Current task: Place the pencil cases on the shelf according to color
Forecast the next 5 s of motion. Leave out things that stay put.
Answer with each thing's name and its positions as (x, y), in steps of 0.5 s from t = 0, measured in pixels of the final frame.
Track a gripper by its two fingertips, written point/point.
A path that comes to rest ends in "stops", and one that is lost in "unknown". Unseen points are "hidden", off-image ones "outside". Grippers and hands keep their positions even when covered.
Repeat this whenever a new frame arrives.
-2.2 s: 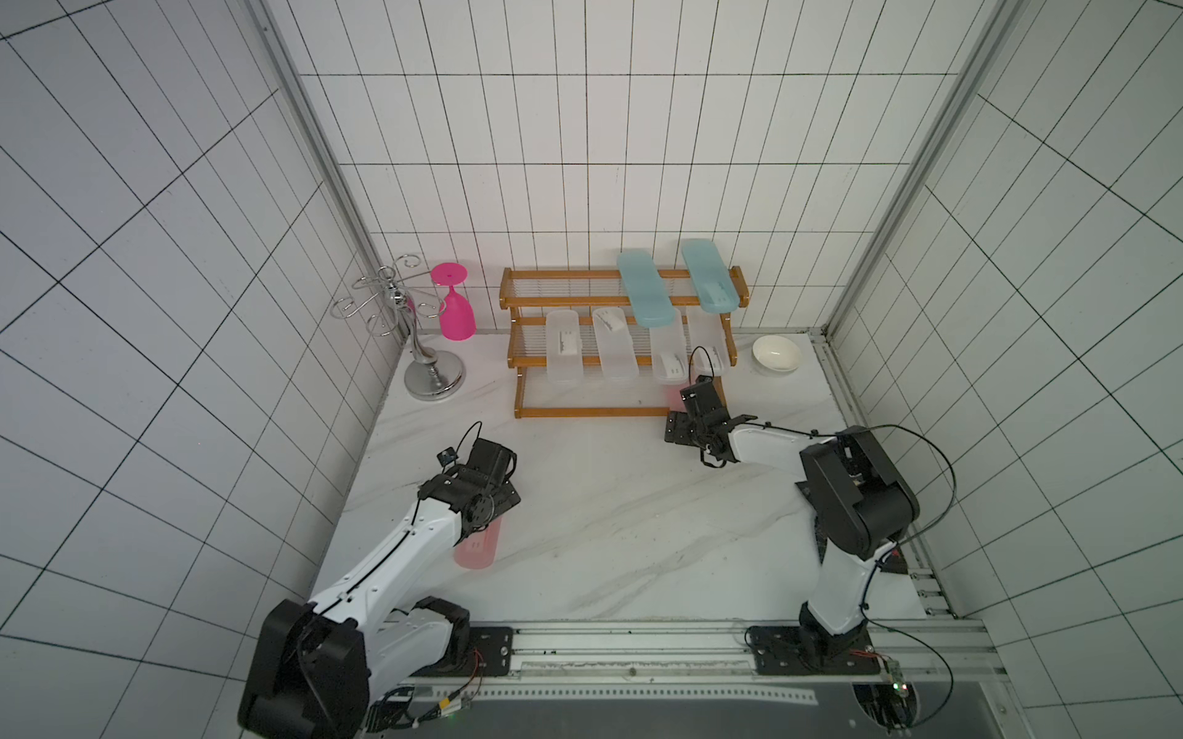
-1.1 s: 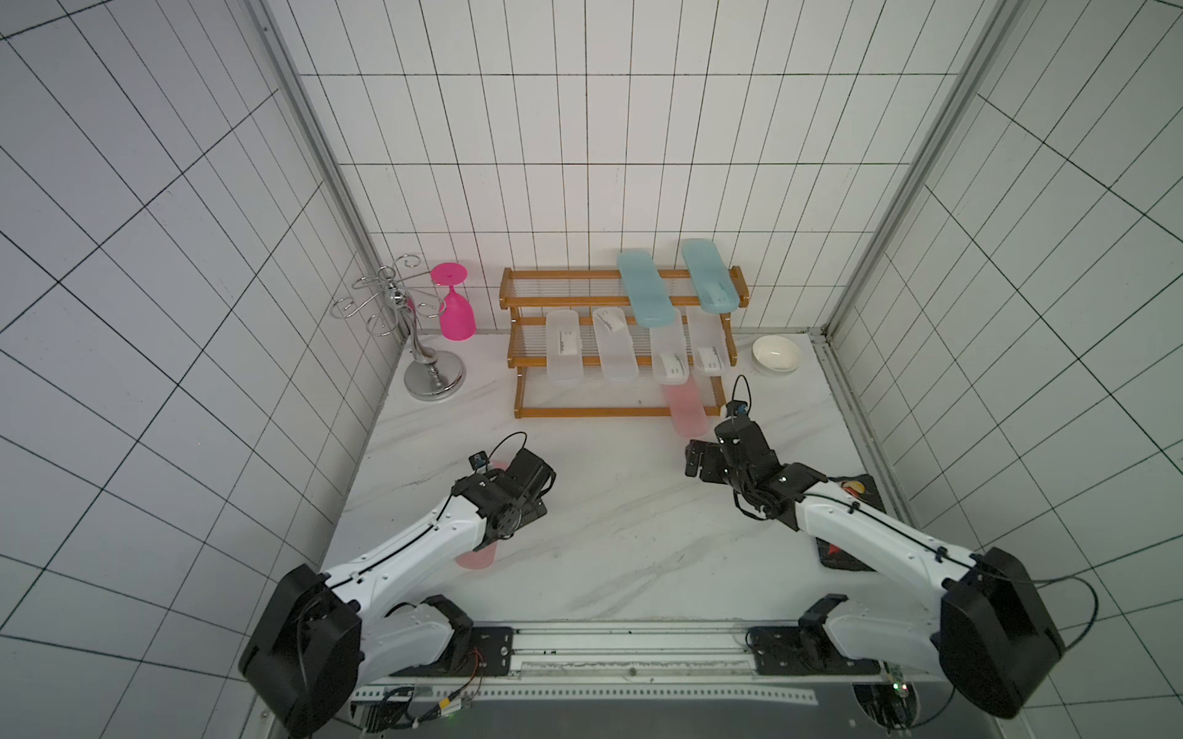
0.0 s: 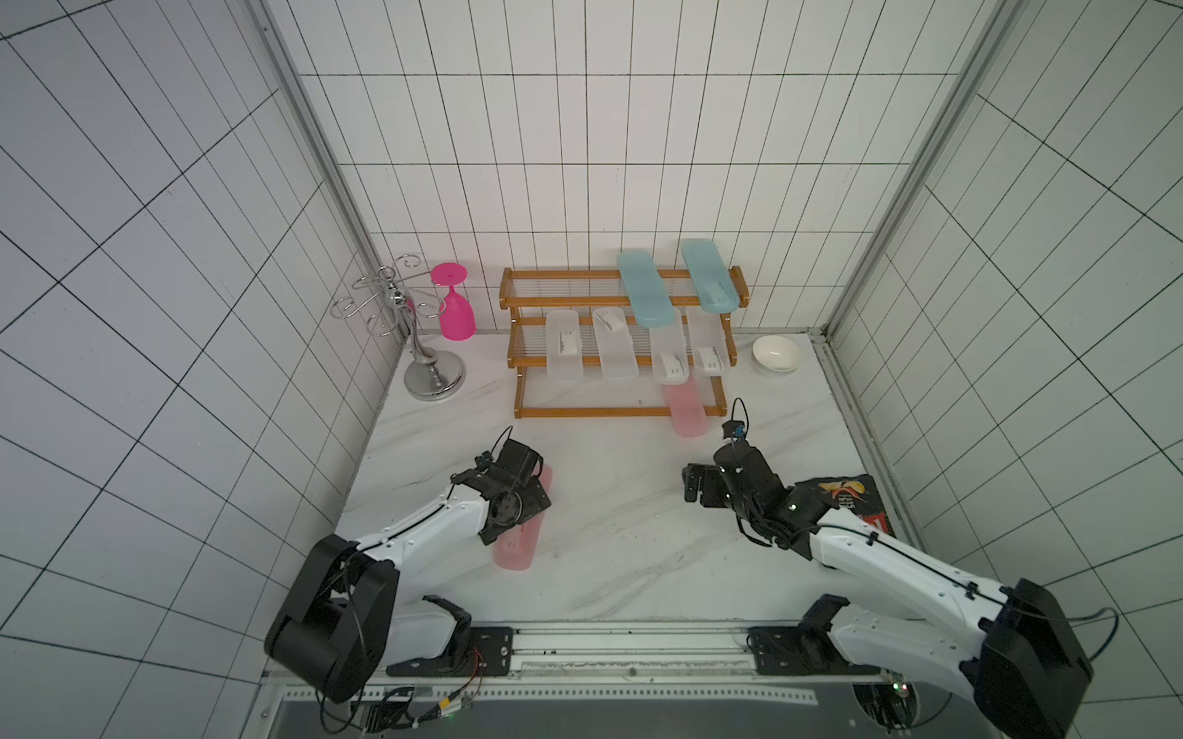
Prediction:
pink pencil case with label: (523, 517) (553, 525) (553, 525) (553, 525) (553, 525) (569, 525) (580, 521) stops
robot's left gripper: (498, 526)/(538, 501) (516, 524)/(559, 502) (500, 547)/(545, 527) (508, 553)/(552, 533) (522, 551)/(565, 533) (547, 554)/(591, 541) (538, 519)/(584, 503) (453, 496)/(493, 463) stops
robot's right gripper: (683, 473)/(728, 474) (679, 481)/(724, 482) (630, 498)/(662, 493) (589, 503)/(616, 497) (565, 483)/(592, 477) (609, 463)/(637, 460) (632, 500)/(676, 499) (581, 546)/(628, 538) (562, 562)/(609, 551) stops

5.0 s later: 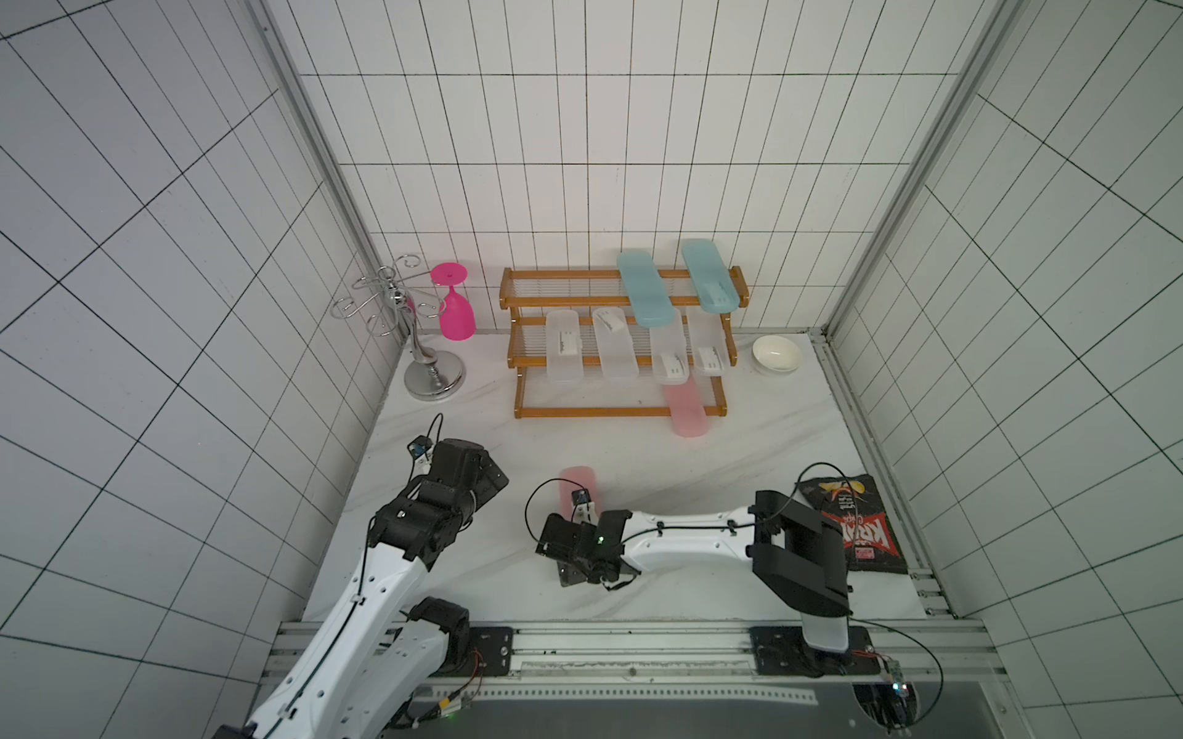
pink pencil case with label: (580, 521) (586, 521) (588, 521) (593, 517) (592, 479) (591, 445) (591, 427) (590, 408) stops
robot's left gripper: (453, 501)/(493, 468) (452, 502)/(493, 469) (452, 502)/(493, 469) (453, 501)/(494, 468) (458, 496)/(499, 464) (462, 481)/(503, 451) (466, 480)/(506, 451) (468, 480)/(509, 451) (473, 487)/(513, 458) (498, 493)/(539, 468) (485, 490)/(528, 464)
robot's right gripper: (567, 565)/(606, 555) (575, 565)/(623, 552) (572, 573)/(618, 559) (583, 565)/(620, 554) (600, 517)/(637, 509) (582, 472)/(616, 465) (579, 451)/(612, 446) (574, 436)/(608, 433) (575, 428)/(617, 428) (605, 457)/(627, 456) (596, 457)/(605, 456)

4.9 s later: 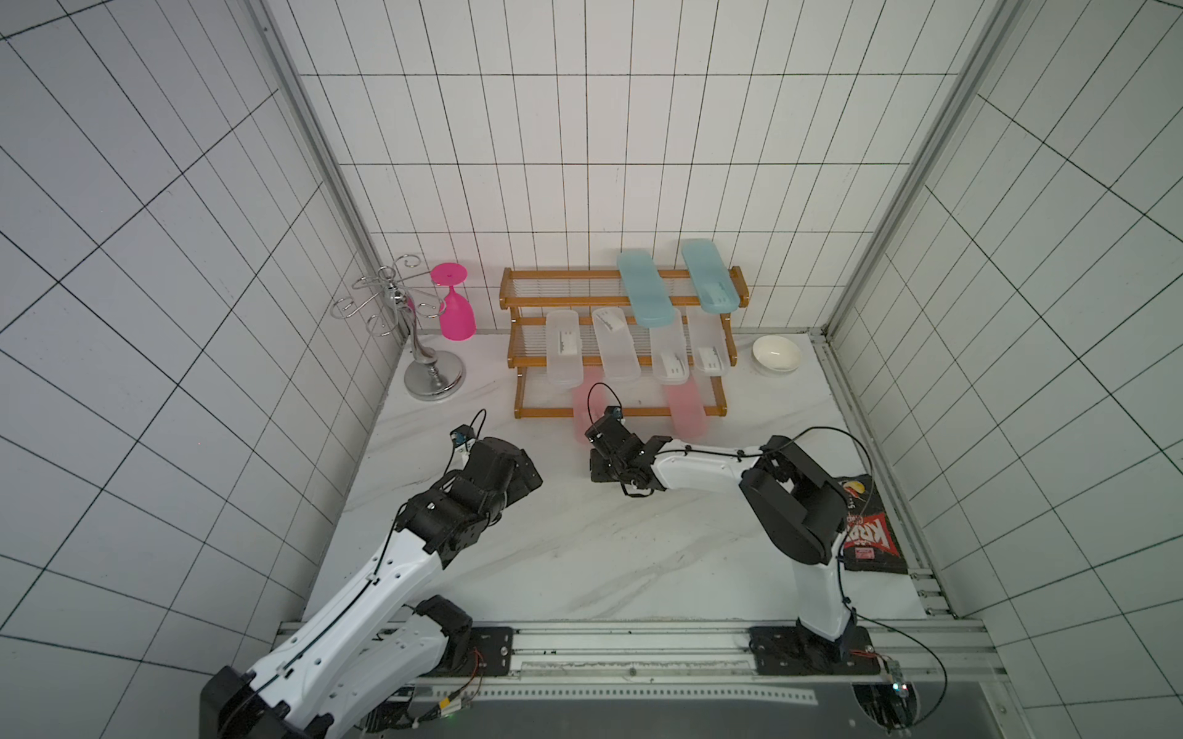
robot's left gripper: (488, 489)/(531, 463) (482, 491)/(526, 466) (496, 494)/(538, 471) (520, 491)/(561, 470) (519, 485)/(559, 463) (512, 488)/(554, 467) (485, 457)/(529, 436) (463, 430)/(511, 416) (437, 451)/(483, 436) (437, 420)/(480, 409) (443, 422)/(486, 412)
robot's right gripper: (598, 461)/(608, 461) (586, 434)/(595, 434) (603, 443)/(625, 444) (689, 460)/(703, 463) (700, 448)/(713, 450) (683, 426)/(695, 430) (694, 428)/(726, 438) (737, 418)/(784, 428) (797, 435)/(840, 454) (781, 421)/(827, 432) (782, 417)/(828, 429)

